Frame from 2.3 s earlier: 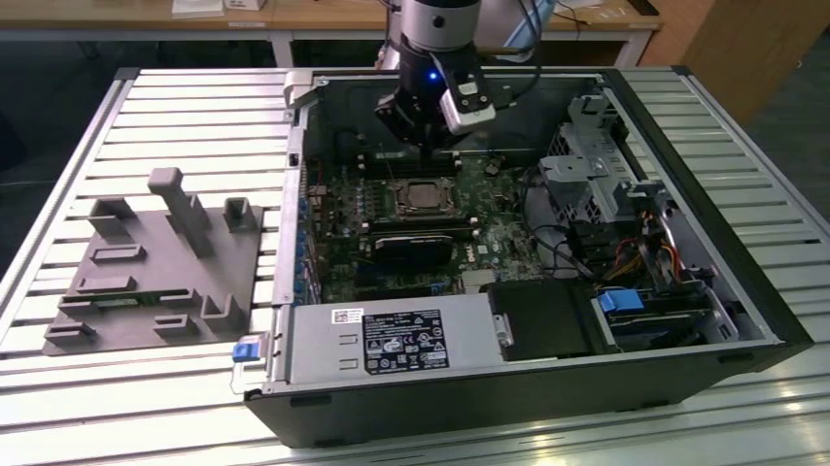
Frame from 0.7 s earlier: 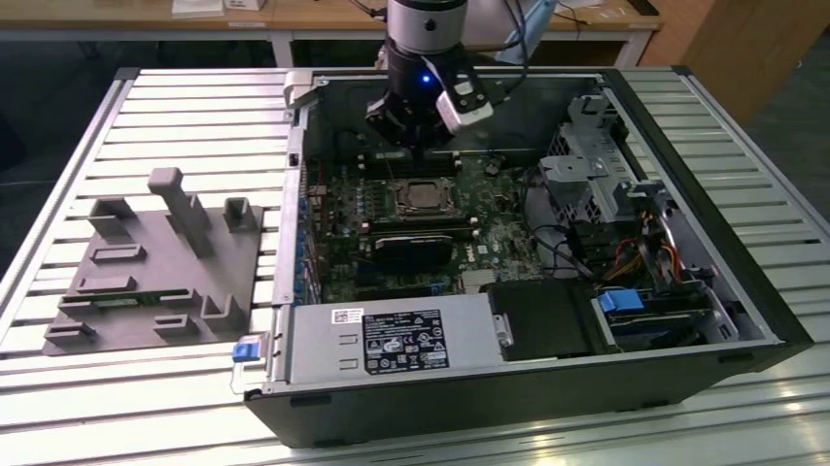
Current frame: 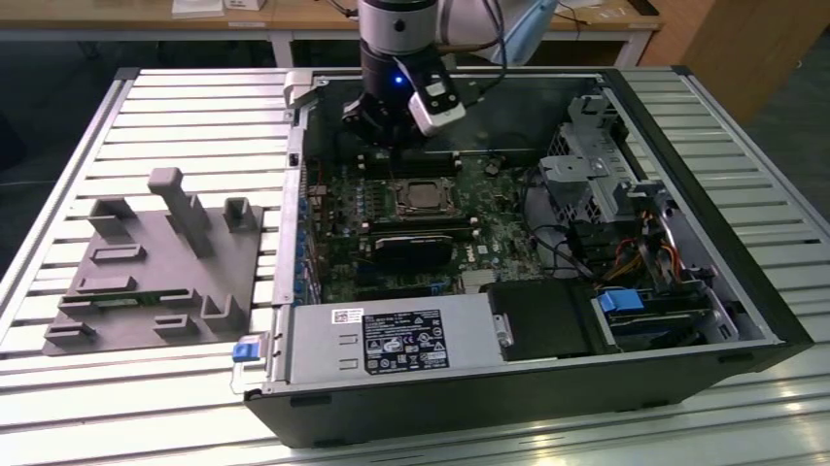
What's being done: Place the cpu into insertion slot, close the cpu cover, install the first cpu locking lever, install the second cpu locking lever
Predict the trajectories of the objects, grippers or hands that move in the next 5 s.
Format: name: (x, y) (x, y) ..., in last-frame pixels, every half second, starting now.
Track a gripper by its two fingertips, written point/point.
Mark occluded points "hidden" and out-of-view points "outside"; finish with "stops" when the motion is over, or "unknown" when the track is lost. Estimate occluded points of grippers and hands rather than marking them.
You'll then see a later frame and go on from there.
metal cpu locking lever: (388, 166) (388, 166) (388, 166) (388, 166) (388, 166) (388, 166) (390, 165) (392, 163) (402, 164) (411, 168) (416, 171)
gripper: (398, 176)/(398, 176) (389, 177)/(389, 177) (382, 175)/(382, 175) (376, 173)/(375, 173) (375, 169)/(374, 169) (374, 165)/(374, 165) (376, 164)/(376, 164) (383, 163)/(383, 163) (395, 163)/(395, 163) (409, 163)/(409, 163) (410, 163)/(410, 163)

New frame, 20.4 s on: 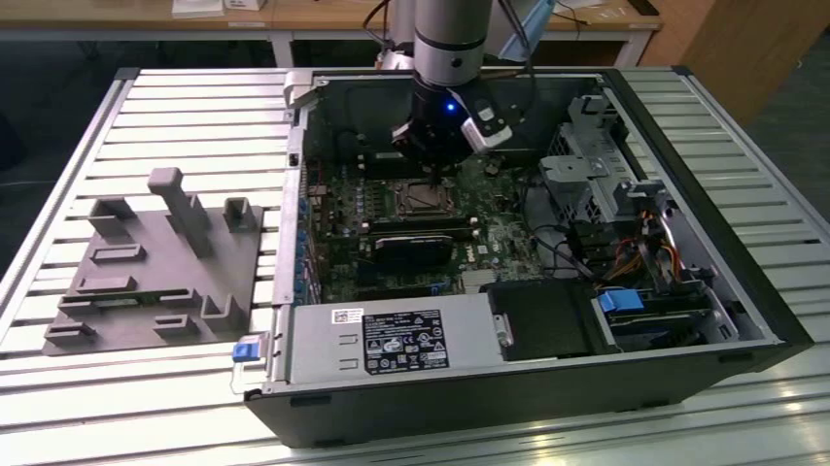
gripper: (434, 189)/(434, 189) (435, 181)/(435, 181) (436, 176)/(436, 176) (436, 180)/(436, 180) (438, 187)/(437, 187) (438, 191)/(438, 191) (438, 191)/(438, 191) (439, 196)/(439, 196) (440, 202)/(440, 202) (441, 208)/(441, 208) (438, 210)/(438, 210)

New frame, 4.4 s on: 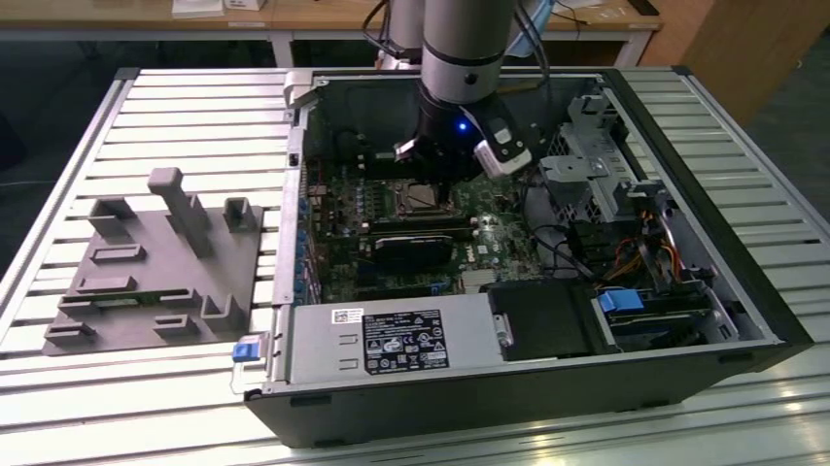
gripper: (441, 207)/(441, 207) (440, 210)/(440, 210) (430, 211)/(430, 211) (423, 212)/(422, 212) (422, 212)/(421, 213) (421, 213)/(421, 213) (418, 215)/(417, 215) (415, 218)/(415, 218) stops

